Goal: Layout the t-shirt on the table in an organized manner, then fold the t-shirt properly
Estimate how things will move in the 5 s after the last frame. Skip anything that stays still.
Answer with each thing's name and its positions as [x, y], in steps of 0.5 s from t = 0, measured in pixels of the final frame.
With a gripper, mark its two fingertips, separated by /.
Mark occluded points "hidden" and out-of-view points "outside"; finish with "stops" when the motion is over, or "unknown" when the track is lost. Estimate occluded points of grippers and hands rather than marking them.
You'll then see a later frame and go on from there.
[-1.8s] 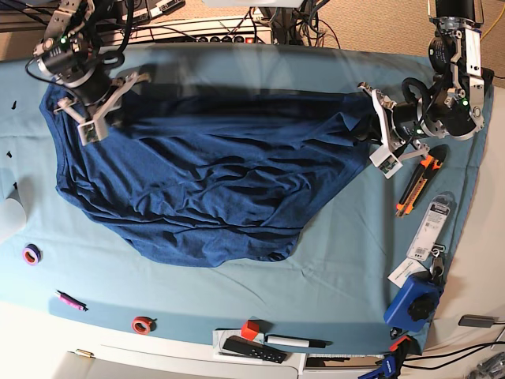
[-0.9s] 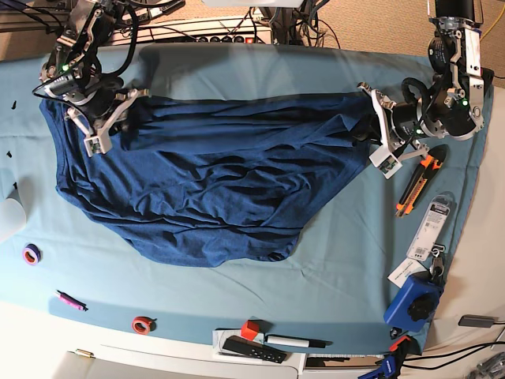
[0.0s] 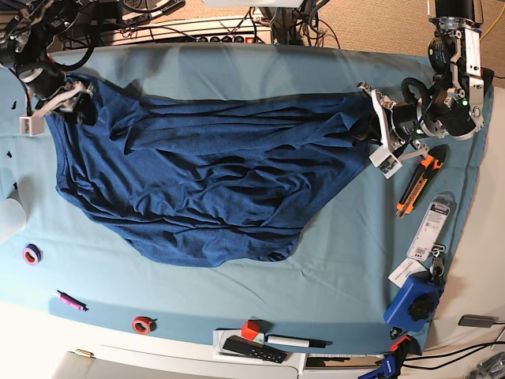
robot's left gripper: [356, 140]/[355, 139] [356, 141]/[354, 140] [356, 141]/[354, 140] [356, 142]/[354, 140] [356, 142]/[354, 140] [356, 142]/[354, 140] [371, 161]/[352, 144] [358, 186]/[337, 171] stops
robot's right gripper: [98, 117]/[84, 116] [113, 119]/[97, 120] [123, 124]/[107, 124] [132, 119]/[129, 118] [127, 128]/[124, 128] [114, 133]/[111, 133] [129, 125]/[116, 125] [98, 147]/[85, 144] [68, 93]/[60, 86] [71, 74]/[65, 66] [76, 89]/[73, 81]

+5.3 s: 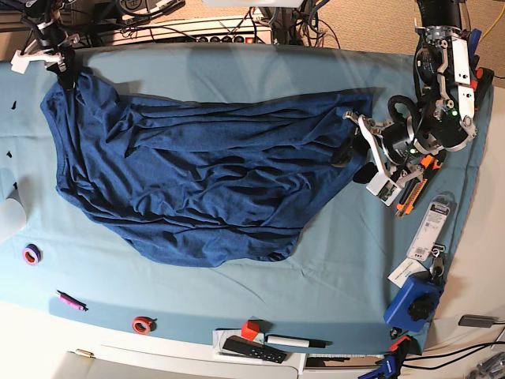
blue t-shirt: [200, 170] [200, 170] [200, 170] [200, 170] [200, 167] [199, 158] [200, 148] [200, 144] [200, 147] [197, 156] [198, 173]
robot's left gripper: [357, 183]/[337, 168] [398, 162]/[377, 154] [376, 123]/[358, 117] [362, 123]/[345, 119] [345, 110]/[343, 109] [359, 94]/[357, 93] [377, 92]/[375, 91] [378, 85]/[377, 85] [365, 101]/[364, 100] [355, 137]/[354, 136] [367, 157]/[365, 156]
robot's right gripper: [78, 83]/[77, 82] [79, 83]/[78, 82] [80, 84]/[80, 83] [81, 84]/[81, 83] [71, 83]/[70, 82] [48, 85]/[47, 85] [43, 84]/[42, 84] [44, 75]/[44, 75] [51, 100]/[51, 100] [76, 134]/[75, 134] [58, 131]/[57, 130]

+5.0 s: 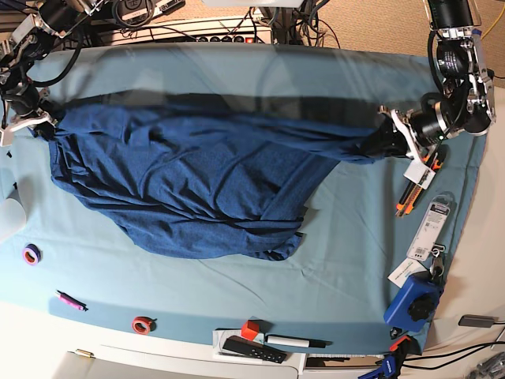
robot's left gripper: [367, 157]/[365, 156] [374, 157]/[372, 156] [382, 157]/[366, 149] [386, 173]/[370, 164] [392, 192]/[376, 182] [393, 190]/[376, 181] [393, 190]/[376, 181] [393, 190]/[376, 181] [393, 190]/[376, 181] [400, 168]/[379, 161] [382, 142]/[365, 139]
robot's right gripper: [58, 131]/[57, 130] [55, 128]/[54, 127] [60, 128]/[53, 123] [50, 136]/[36, 130] [31, 131]/[20, 121] [32, 111]/[28, 99] [51, 116]/[45, 104] [51, 120]/[48, 108] [59, 136]/[58, 125] [62, 129]/[62, 128] [63, 129]/[62, 128]

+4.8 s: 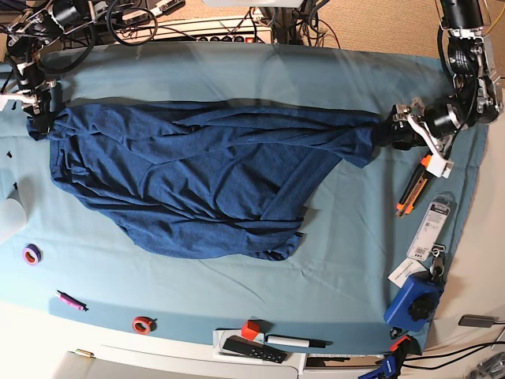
blue t-shirt: [200, 169] [200, 169] [200, 169] [200, 169] [205, 166] [206, 161] [209, 153] [211, 145] [212, 141] stops
robot's left gripper: [398, 147]/[378, 145] [375, 141]/[357, 138] [364, 145]/[347, 141] [351, 141]/[348, 140] [361, 140]/[360, 140] [361, 121]/[359, 121] [385, 123]/[384, 122] [385, 100]/[383, 100] [385, 100]/[383, 100] [383, 104]/[381, 104] [383, 93]/[382, 92]
robot's right gripper: [62, 129]/[62, 128] [62, 129]/[62, 128] [62, 129]/[62, 128] [62, 129]/[62, 128] [68, 122]/[67, 120] [66, 99]/[65, 98] [46, 103]/[45, 102] [50, 92]/[49, 91] [53, 87]/[52, 86] stops

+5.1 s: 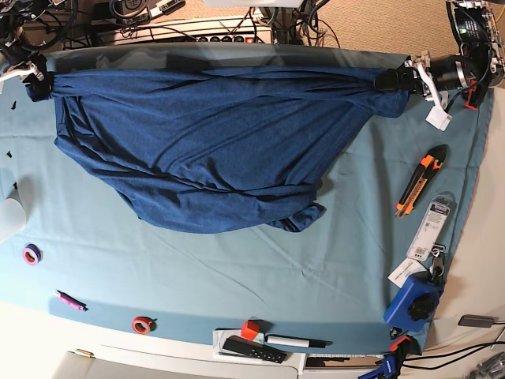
robot's left gripper: [383, 93]/[382, 93] [386, 94]/[380, 91] [386, 95]/[379, 91] [404, 109]/[397, 106] [410, 116]/[403, 113] [423, 170]/[415, 167] [372, 208]/[362, 202] [320, 218]/[309, 207] [308, 205]/[298, 195] [292, 241]/[287, 236] [304, 246]/[290, 231]
robot's right gripper: [51, 87]/[50, 86] [53, 89]/[48, 83] [41, 97]/[33, 90] [21, 111]/[13, 103] [16, 131]/[8, 123] [15, 139]/[8, 132] [103, 165]/[94, 162] [200, 155]/[192, 157] [224, 148]/[215, 151] stops

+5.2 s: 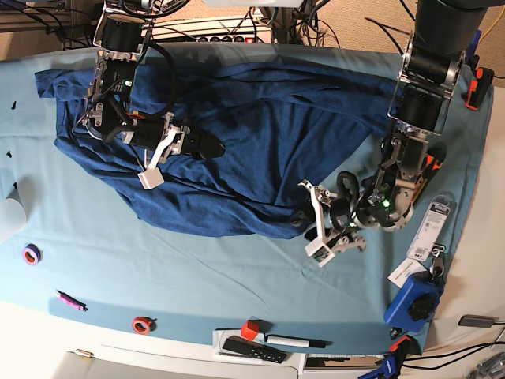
blue t-shirt: [213, 138] [214, 140] [215, 144] [212, 144] [211, 144] [211, 145] [211, 145] [211, 145] [208, 146] stops
robot's left gripper: [307, 242]/[292, 228] [296, 246]/[294, 244] [290, 277]/[288, 275] [251, 315]/[249, 313] [185, 310]/[179, 303] [235, 299]/[211, 274] [255, 286]/[232, 262] [256, 282]/[232, 258] [256, 277]/[233, 254] stops
robot's right gripper: [222, 145]/[213, 148] [222, 145]/[213, 148] [222, 145]/[213, 148] [222, 145]/[213, 148] [222, 145]/[213, 148] [172, 198]/[161, 198] [162, 225]/[149, 220] [166, 217]/[152, 213] [146, 214]/[145, 214] [96, 215]/[95, 214] [130, 230]/[122, 224]

